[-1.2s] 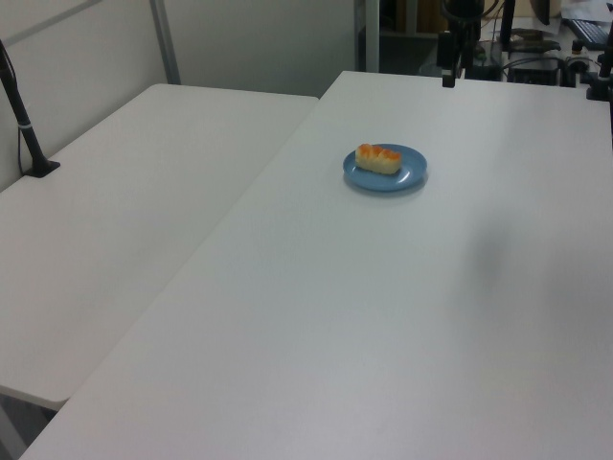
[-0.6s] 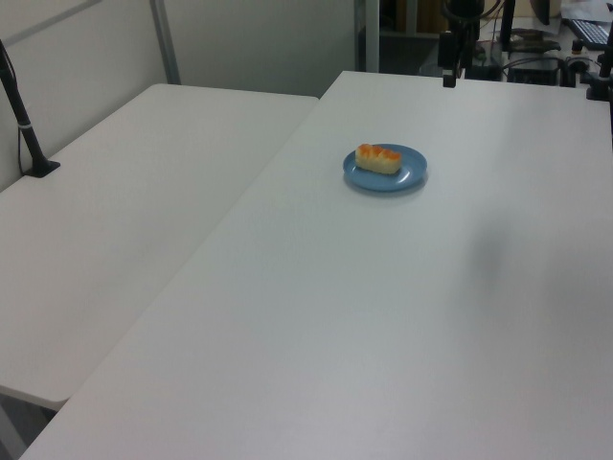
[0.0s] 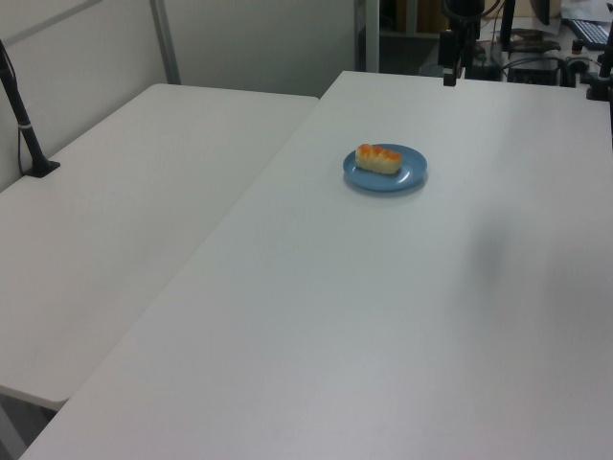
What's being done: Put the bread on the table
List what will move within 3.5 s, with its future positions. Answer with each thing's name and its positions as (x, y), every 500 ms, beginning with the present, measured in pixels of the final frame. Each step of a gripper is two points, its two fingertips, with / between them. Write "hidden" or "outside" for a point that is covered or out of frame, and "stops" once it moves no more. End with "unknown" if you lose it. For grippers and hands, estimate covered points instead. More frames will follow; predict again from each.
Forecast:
golden bread roll: (378, 159) (378, 159) (378, 159) (378, 159) (376, 157) (366, 152) (350, 180) (342, 218)
gripper: (466, 68)/(450, 86) (460, 67)/(444, 84) (409, 98)/(387, 113) (395, 127)/(372, 142) (386, 145)/(367, 159) (365, 139)/(361, 142) (340, 175)/(336, 177) (345, 209)/(333, 220)

